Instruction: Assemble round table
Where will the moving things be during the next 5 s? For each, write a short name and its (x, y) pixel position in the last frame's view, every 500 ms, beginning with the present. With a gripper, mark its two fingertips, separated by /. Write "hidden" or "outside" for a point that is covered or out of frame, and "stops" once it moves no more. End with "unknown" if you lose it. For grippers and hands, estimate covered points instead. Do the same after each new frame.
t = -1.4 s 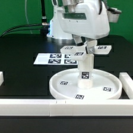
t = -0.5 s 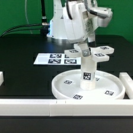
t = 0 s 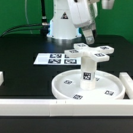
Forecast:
gripper: (94, 37)/(92, 42) (92, 36)/(105, 39) (91, 38)/(112, 38) (88, 39)/(114, 37) (88, 41)/(112, 37) (91, 46)/(104, 38) (91, 48)/(97, 39) (85, 52)/(92, 43) (86, 54)/(92, 45) (87, 57)/(93, 47) (87, 55)/(92, 49)

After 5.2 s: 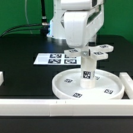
white cross-shaped table base: (89, 51) (89, 51) (89, 51) (89, 51) (89, 51) (89, 52) (89, 52) (89, 53) stops
gripper: (87, 55)/(91, 49) (84, 55)/(96, 50) (81, 53)/(98, 51) (81, 52)/(98, 52) (83, 51)/(96, 53) (85, 51)/(95, 54) (88, 51)/(90, 55) (92, 49)/(92, 55) (98, 40)/(102, 46) (99, 41)/(118, 44) (96, 42)/(121, 42)

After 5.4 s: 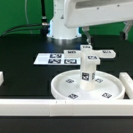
gripper: (95, 43)/(121, 39) (96, 44)/(118, 38) (90, 50)/(105, 43) (80, 55)/(97, 47) (80, 57)/(97, 49) (80, 59)/(97, 51) (83, 56)/(94, 51) (80, 55)/(97, 52) (82, 53)/(98, 52) (84, 53)/(97, 53) (88, 52)/(96, 54)

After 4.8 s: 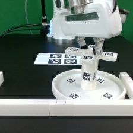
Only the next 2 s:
gripper: (87, 52)/(97, 54) (89, 51)/(95, 54) (92, 50)/(90, 54) (95, 49)/(89, 55) (99, 33)/(94, 38)

